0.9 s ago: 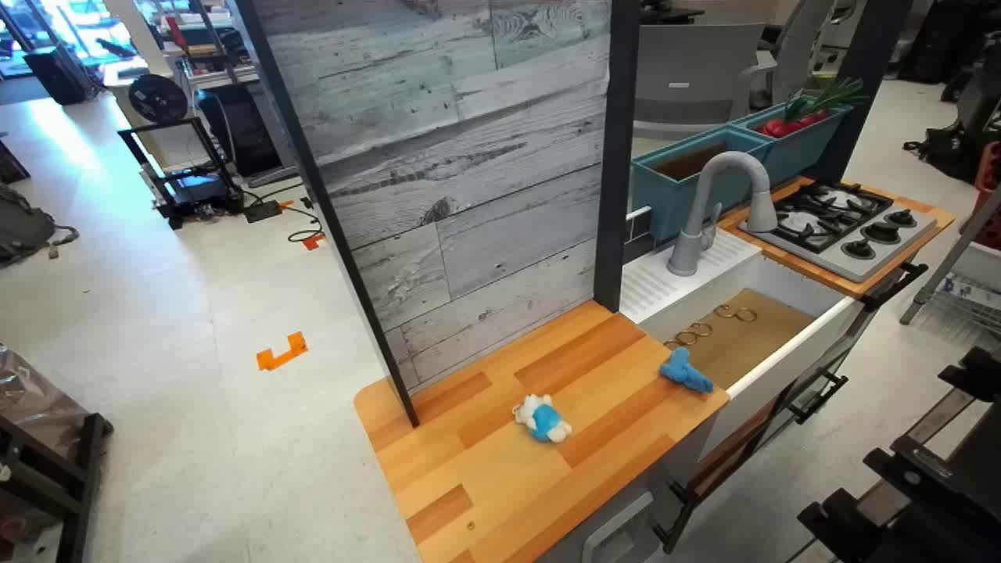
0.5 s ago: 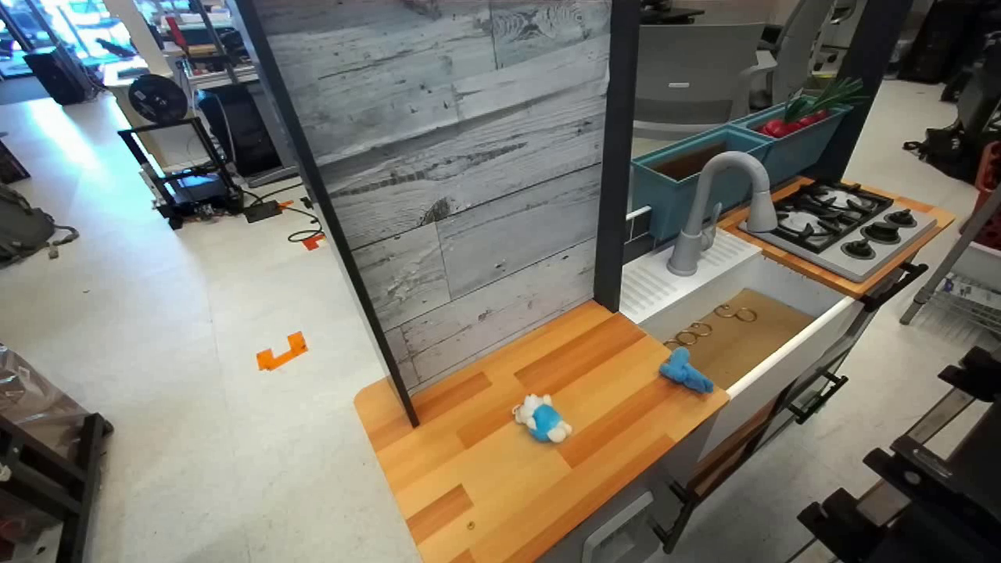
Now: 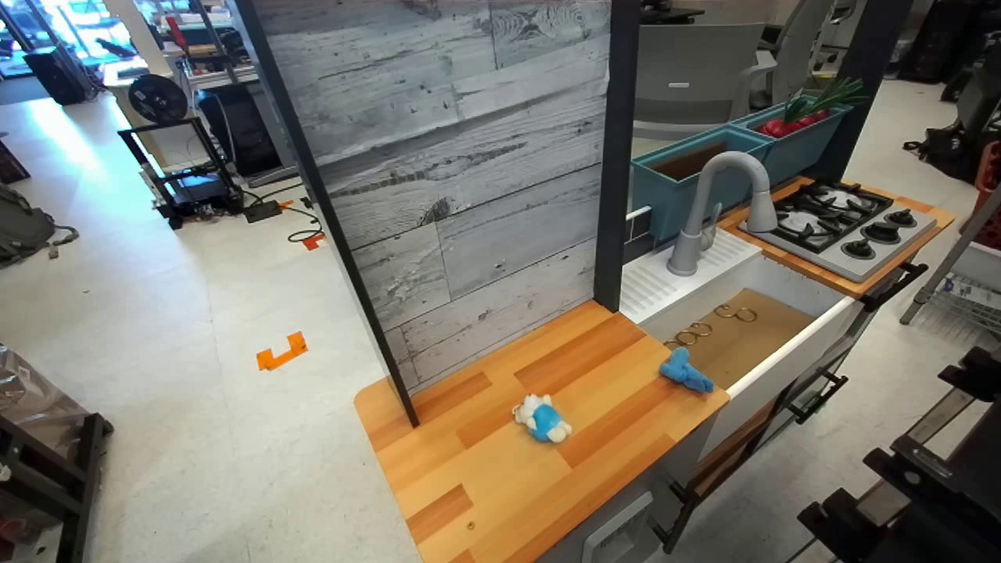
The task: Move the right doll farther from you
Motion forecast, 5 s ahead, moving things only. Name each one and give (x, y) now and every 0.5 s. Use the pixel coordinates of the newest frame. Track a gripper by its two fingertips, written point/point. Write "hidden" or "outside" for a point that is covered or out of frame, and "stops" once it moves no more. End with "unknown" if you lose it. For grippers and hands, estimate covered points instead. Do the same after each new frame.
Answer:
blue plush doll: (683, 372) (683, 372) (683, 372) (683, 372) (683, 372) (683, 372) (683, 372) (684, 372) (687, 363) (688, 355) (659, 349)
black robot gripper: outside outside outside (902, 260)/(935, 220) (771, 312)/(811, 266) (711, 364)/(753, 318) (684, 387)/(724, 345) (670, 401)/(702, 363) (678, 389)/(701, 359) (683, 378)/(697, 355) (653, 374)/(668, 350)

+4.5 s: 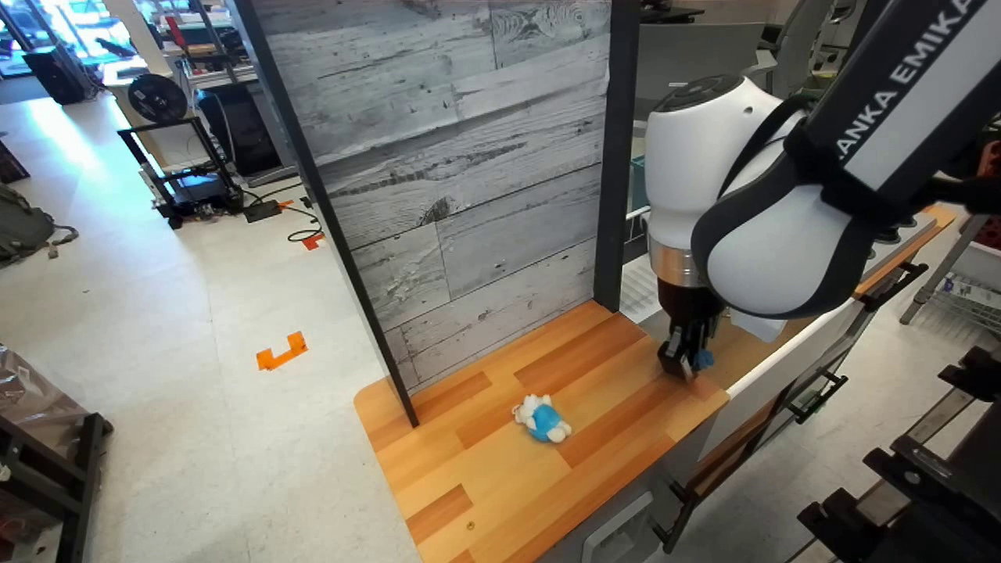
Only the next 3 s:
blue plush doll: (690, 355) (661, 349) (632, 344) (610, 339) stops
black robot gripper: (685, 378)/(699, 355) (655, 375)/(669, 351) (625, 371)/(640, 346) (602, 367)/(618, 342) (604, 364)/(619, 338) (600, 369)/(617, 331) (596, 371)/(615, 321)

